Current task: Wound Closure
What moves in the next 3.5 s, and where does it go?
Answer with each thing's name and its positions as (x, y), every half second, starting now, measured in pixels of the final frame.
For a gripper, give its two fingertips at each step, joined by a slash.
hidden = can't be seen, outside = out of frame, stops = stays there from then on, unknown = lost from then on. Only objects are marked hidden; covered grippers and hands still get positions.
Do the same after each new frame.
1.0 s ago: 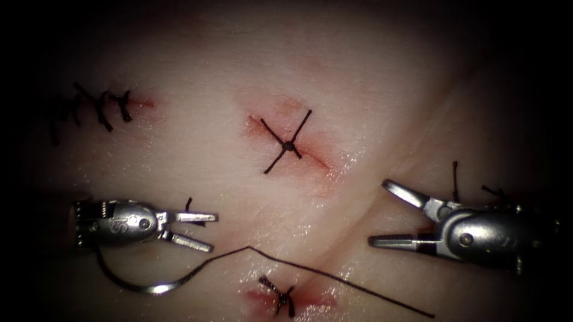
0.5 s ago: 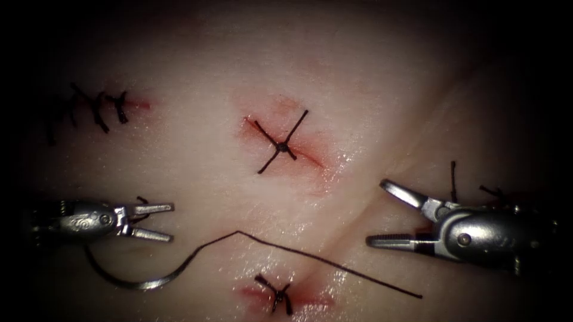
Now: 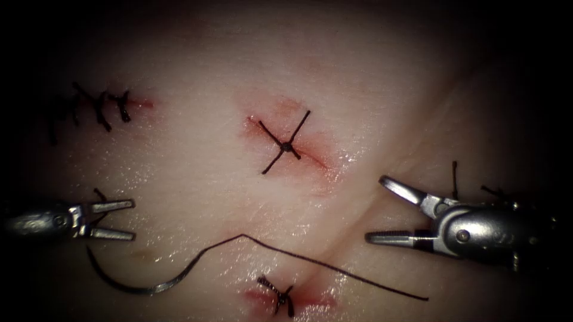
short black suture scrap: (99, 207) (147, 149) (147, 118) (147, 103) (146, 105) (148, 99) stops
left gripper: (133, 203)/(134, 236) (176, 127)/(196, 213) (164, 97)/(192, 180) (143, 101)/(172, 183) (118, 153)/(142, 242) (140, 167)/(160, 258) (169, 157)/(175, 221) (178, 152)/(181, 208)
right gripper: (381, 179)/(366, 237) (365, 183)/(352, 240) (354, 195)/(340, 250) (346, 205)/(333, 258) (344, 208)/(332, 261) (344, 195)/(332, 252) (363, 183)/(352, 248) (378, 174)/(366, 241)

